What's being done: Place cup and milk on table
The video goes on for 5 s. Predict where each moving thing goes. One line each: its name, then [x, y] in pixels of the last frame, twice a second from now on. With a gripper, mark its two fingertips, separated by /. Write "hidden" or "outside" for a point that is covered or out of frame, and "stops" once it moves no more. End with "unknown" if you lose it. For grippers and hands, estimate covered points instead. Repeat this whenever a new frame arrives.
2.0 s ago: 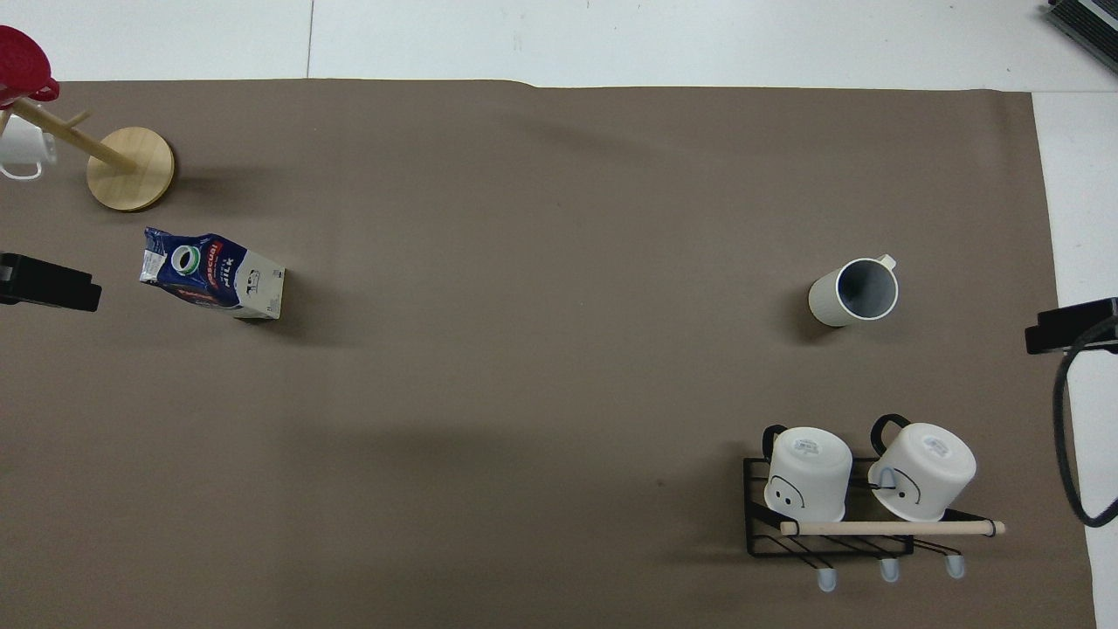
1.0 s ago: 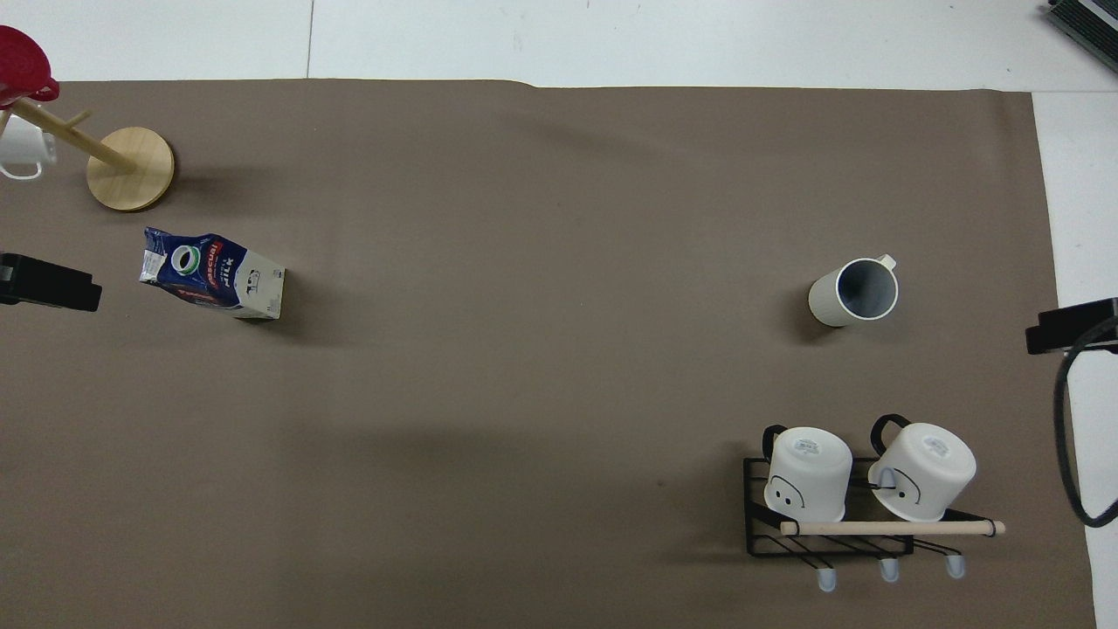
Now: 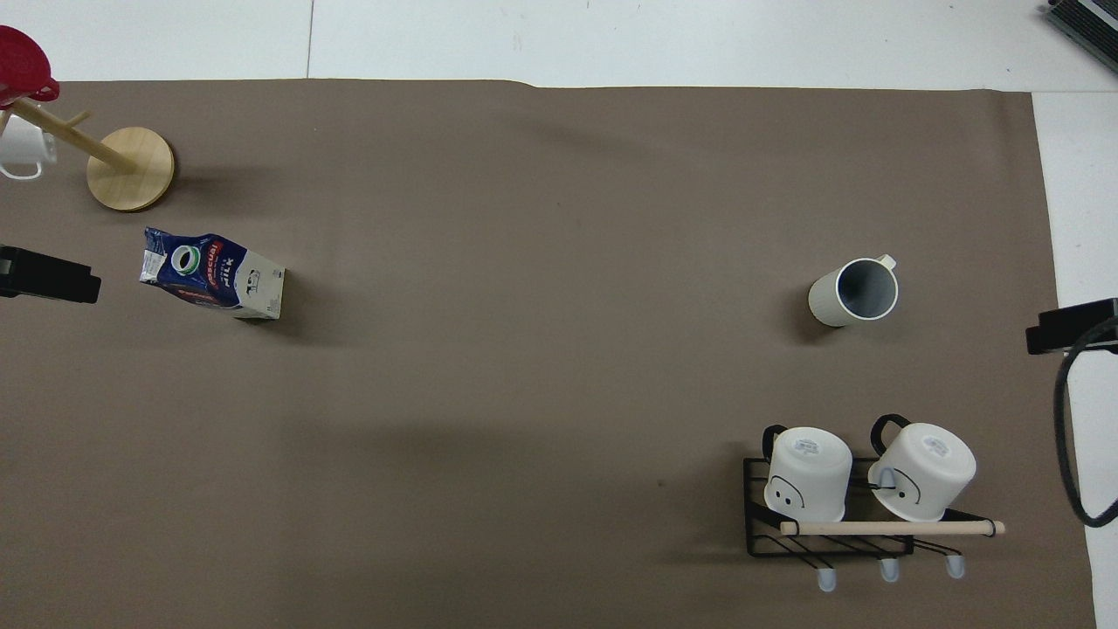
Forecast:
white cup with grey interior: [854, 292] [854, 292] [854, 292] [854, 292] [854, 292] [854, 292] [854, 292] [851, 289] [817, 281] [718, 301] hidden
robot's right gripper: outside/[1038, 340] outside/[1025, 329] [1009, 297]/[922, 298] [903, 281]/[831, 286] [879, 286]/[811, 291] [860, 293]/[796, 298] [838, 295]/[810, 298] [826, 292]/[823, 293] [794, 281]/[791, 281] [673, 307]/[669, 308] [578, 328]/[574, 329]

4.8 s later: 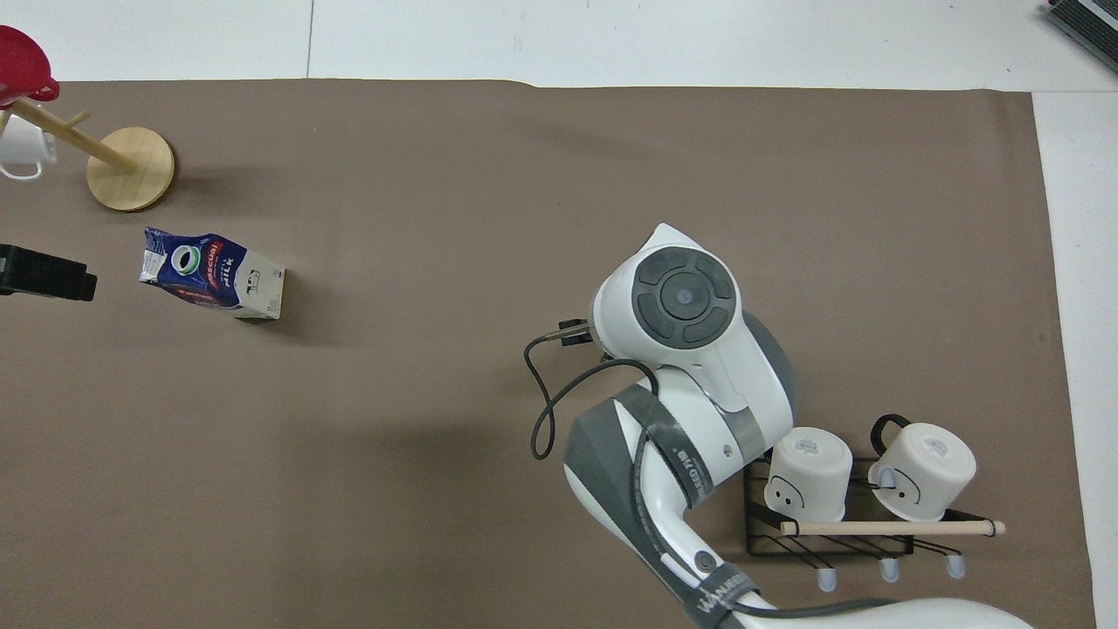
blue and white milk carton: [215, 274] [215, 274] [215, 274] [215, 274] [215, 274] [215, 274] [215, 274] [215, 274] [215, 274] [217, 273] [256, 275]
robot's left gripper: [70, 280]/outside [70, 280]/outside [70, 280]/outside [69, 266]/outside [90, 244]/outside [126, 236]/[25, 222] [155, 239]/[63, 227] [183, 247]/[100, 236] [207, 252]/[129, 242] [207, 256]/[149, 249] [206, 250]/[170, 245]
robot's right gripper: [606, 327]/[603, 328] [553, 324]/[549, 325] [557, 315]/[555, 315] [558, 317]/[555, 318] [572, 311]/[536, 316] [646, 298]/[573, 305] [771, 295]/[691, 297] [918, 295]/[829, 284] [1006, 300]/[904, 281] outside/[1036, 289] outside/[1033, 320]

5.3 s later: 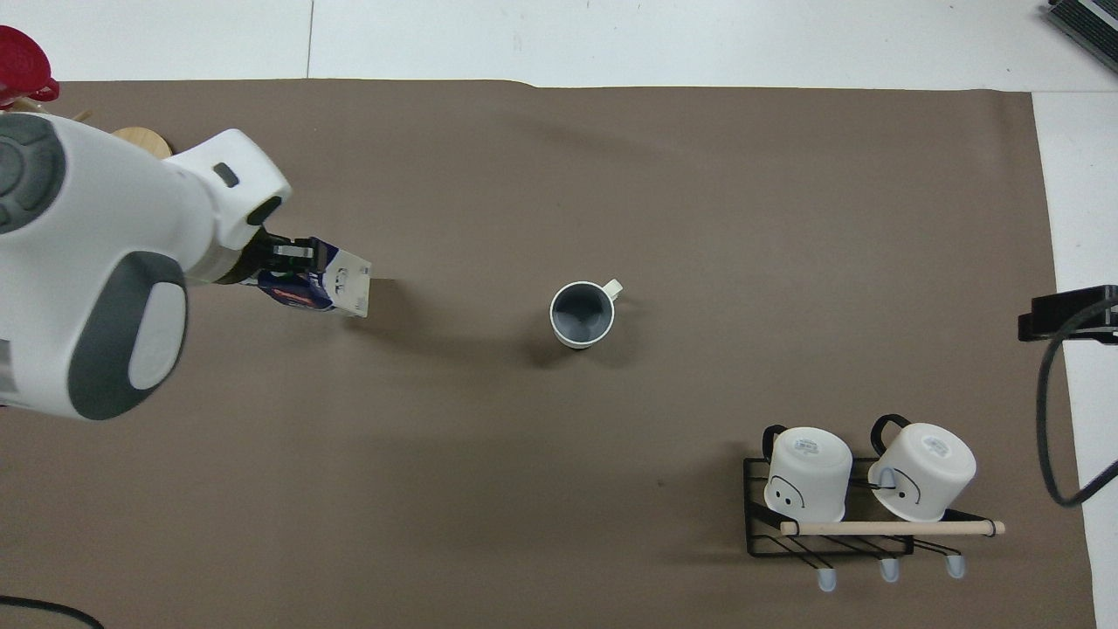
blue and white milk carton: [313, 278] [423, 312] [480, 327] [505, 324] [501, 316] stops
robot's left gripper: [297, 257]/[262, 254] [422, 297]/[387, 297] [491, 311]/[458, 313] [503, 309]/[470, 311] [501, 301]/[466, 303] [514, 294]/[441, 299] [433, 280]/[350, 285] [296, 287]/[201, 278] [124, 286]/[10, 272] [61, 270]/outside [55, 274]/outside
robot's right gripper: outside/[1028, 327] outside/[1019, 332] outside/[1019, 344] outside/[1019, 345] outside/[1018, 345] outside/[1015, 346] stops

